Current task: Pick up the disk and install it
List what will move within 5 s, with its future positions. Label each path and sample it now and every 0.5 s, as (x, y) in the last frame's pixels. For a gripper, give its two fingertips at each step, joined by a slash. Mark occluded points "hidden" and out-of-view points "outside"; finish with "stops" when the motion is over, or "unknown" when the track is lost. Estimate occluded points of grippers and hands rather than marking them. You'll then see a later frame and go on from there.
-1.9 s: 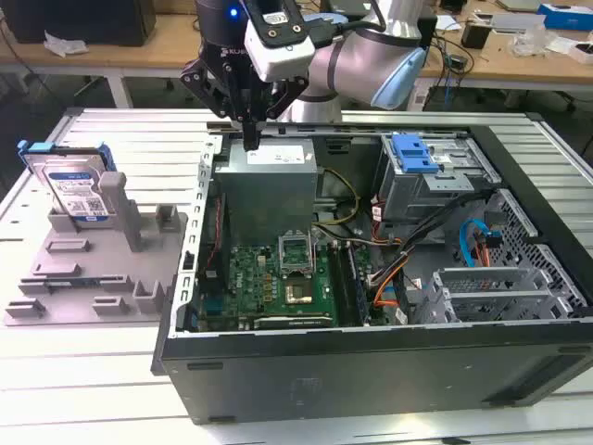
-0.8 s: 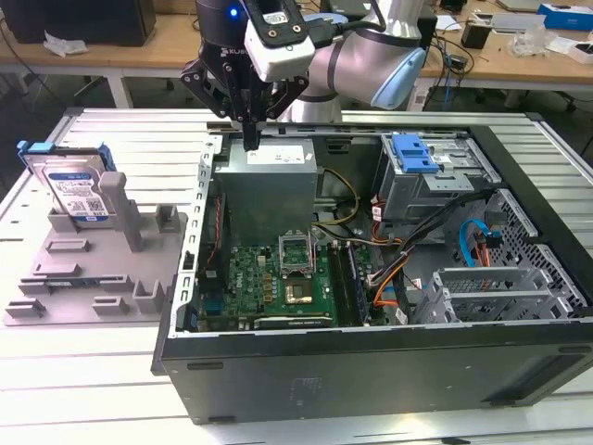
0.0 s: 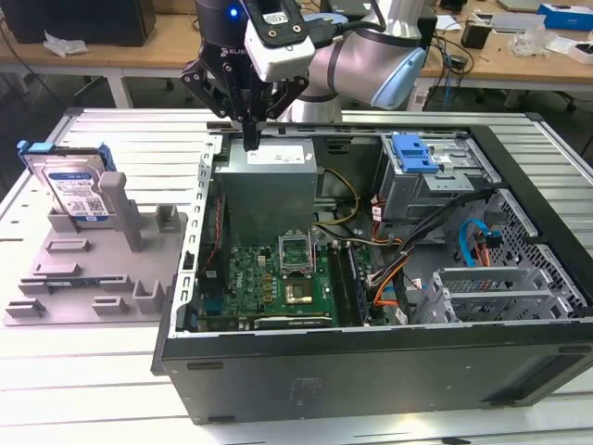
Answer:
gripper: (252, 150)/(252, 150) (239, 149)/(238, 149) (216, 146)/(216, 146) (192, 142)/(192, 142) (164, 138)/(164, 138) (148, 132)/(148, 132) (124, 127)/(124, 127) (106, 124)/(106, 124) (90, 121)/(89, 121) (85, 121)/(85, 121) (85, 121)/(84, 121)

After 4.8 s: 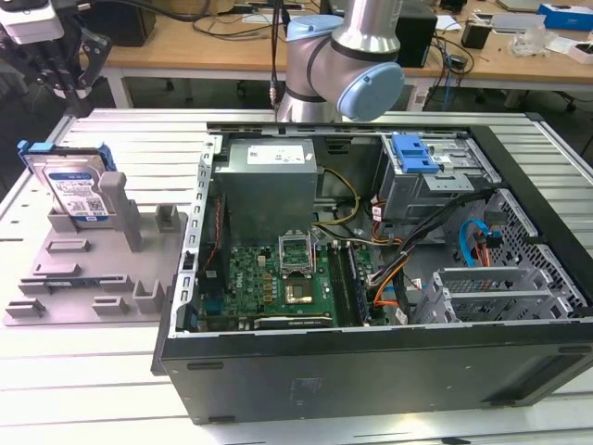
gripper: (85, 121)/(84, 121) (84, 121)/(84, 121) (84, 121)/(83, 121) (83, 121)/(83, 121) (82, 121)/(82, 121) (82, 121)/(81, 121) (80, 121)/(80, 121) (79, 122)/(79, 122) (78, 122)/(77, 122) (85, 120)/(69, 123) (91, 117)/(59, 125)

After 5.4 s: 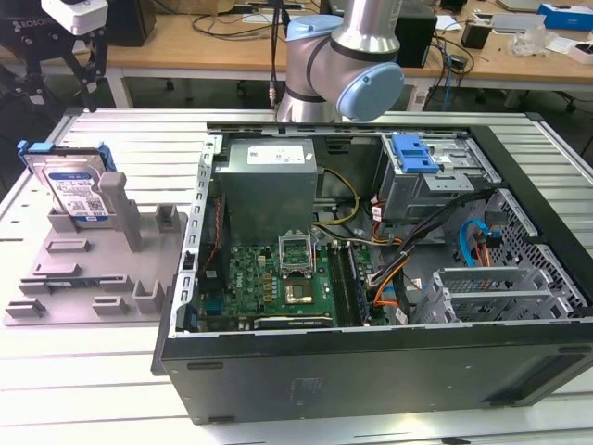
gripper: (90, 116)/(59, 126) (89, 116)/(58, 126) (87, 116)/(59, 128) (85, 116)/(59, 130) (83, 116)/(60, 131) (83, 116)/(61, 132) (82, 117)/(61, 132) (87, 118)/(68, 133) stops

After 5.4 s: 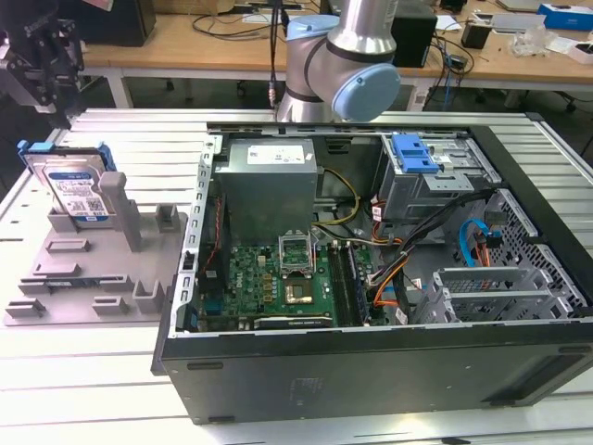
gripper: (78, 119)/(64, 135) (69, 119)/(55, 135) (56, 122)/(42, 138) (48, 127)/(34, 143) (48, 132)/(34, 148) (49, 136)/(36, 153) (50, 140)/(38, 156) (50, 142)/(39, 159) (50, 145)/(39, 161) (51, 147)/(40, 164) (52, 150)/(41, 167)

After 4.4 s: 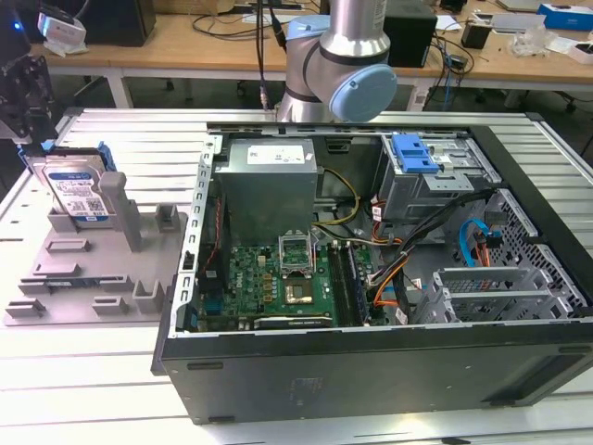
gripper: (50, 147)/(40, 164) (52, 150)/(41, 167) (52, 151)/(42, 168) (52, 153)/(43, 170) (52, 153)/(43, 170) (52, 155)/(42, 172) (54, 156)/(44, 173) (55, 159)/(46, 176) stops

